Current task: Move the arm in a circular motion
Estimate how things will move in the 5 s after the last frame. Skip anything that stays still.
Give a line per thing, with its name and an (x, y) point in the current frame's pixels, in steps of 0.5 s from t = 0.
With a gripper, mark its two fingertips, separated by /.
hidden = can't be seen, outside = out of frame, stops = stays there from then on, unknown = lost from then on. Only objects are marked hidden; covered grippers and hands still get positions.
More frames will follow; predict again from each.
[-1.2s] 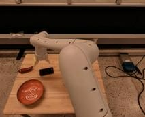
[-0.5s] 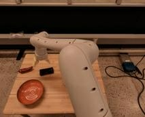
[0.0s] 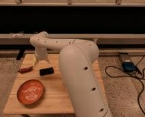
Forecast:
robot's right gripper: (49, 64)/(34, 68) (49, 64)/(34, 68) (49, 64)/(34, 68) (43, 62)/(28, 68) (30, 65)/(14, 75) (31, 73)/(14, 86) (47, 83)/(29, 94) (64, 89)/(46, 97) (86, 87)/(69, 89) (92, 75)/(76, 76) (85, 64)/(69, 65)

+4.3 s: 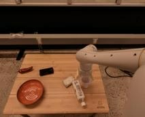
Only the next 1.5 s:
robot's right gripper: (92, 80)/(75, 81) (89, 68)/(74, 69) (76, 59)/(61, 61) (63, 53)/(48, 57)

